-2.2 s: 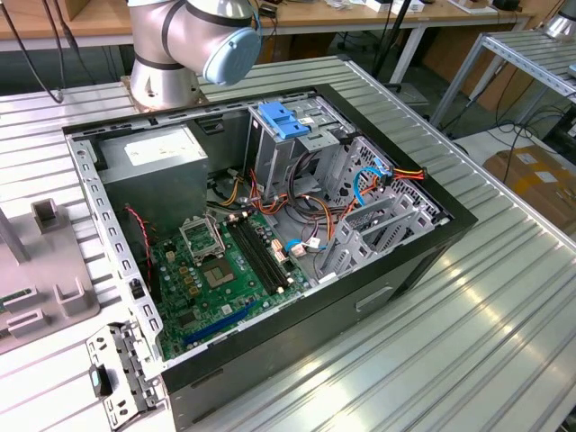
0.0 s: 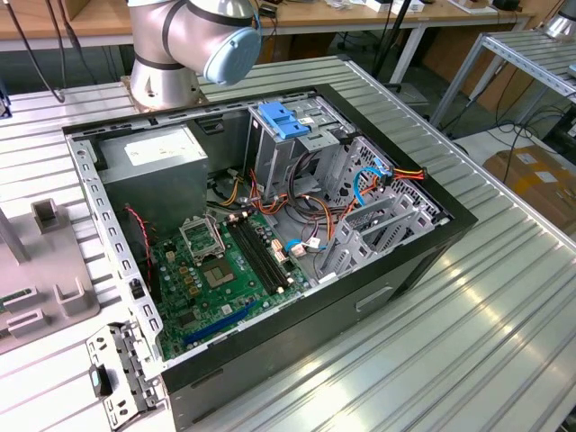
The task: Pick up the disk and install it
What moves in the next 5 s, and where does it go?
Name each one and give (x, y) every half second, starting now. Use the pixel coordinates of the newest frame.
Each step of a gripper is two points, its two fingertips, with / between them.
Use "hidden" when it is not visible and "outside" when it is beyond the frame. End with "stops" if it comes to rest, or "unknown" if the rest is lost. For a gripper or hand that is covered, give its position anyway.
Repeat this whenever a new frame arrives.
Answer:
hard disk in blue caddy: (4, 103) (5, 100) (5, 97) (6, 94) (8, 91) (9, 85) (11, 79) (13, 72) (16, 67) (18, 65) (21, 63)

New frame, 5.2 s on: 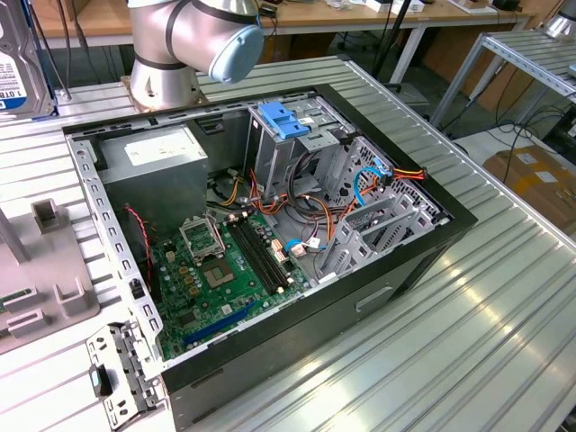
hard disk in blue caddy: (22, 63) (24, 62) (26, 62) (28, 61) (29, 60) (32, 60) (34, 59) (35, 59) (37, 59) stops

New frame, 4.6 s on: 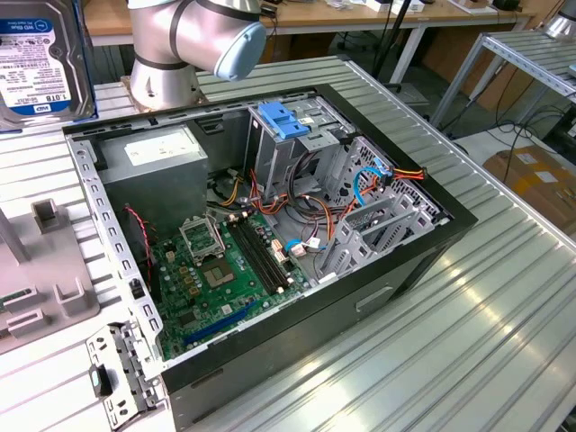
hard disk in blue caddy: (39, 58) (41, 58) (43, 58) (45, 58) (47, 58) (50, 58) (53, 58) (56, 58) (60, 59) (65, 59) (69, 60)
gripper: outside outside outside outside/(5, 52) (5, 37)/(10, 53) (10, 38)/(16, 53) (16, 38)/(22, 54) (22, 39)/(28, 54) (28, 39)/(34, 54) (33, 40)/(40, 55) (38, 40)/(44, 55)

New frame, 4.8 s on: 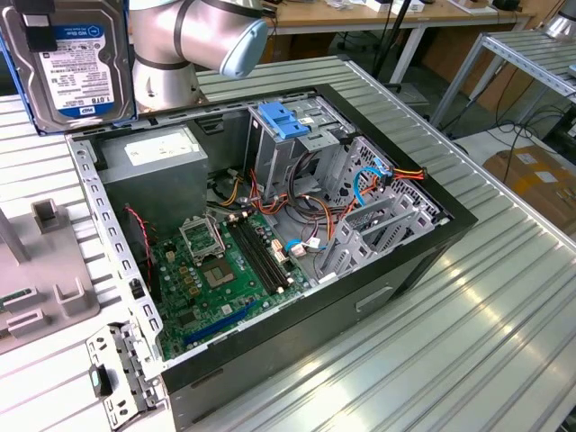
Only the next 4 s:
hard disk in blue caddy: (68, 59) (71, 60) (74, 60) (76, 60) stops
gripper: (37, 40)/(43, 55) (41, 41)/(47, 56) (45, 41)/(52, 56) (47, 42)/(53, 57) (48, 42)/(54, 57) (49, 42)/(55, 57) stops

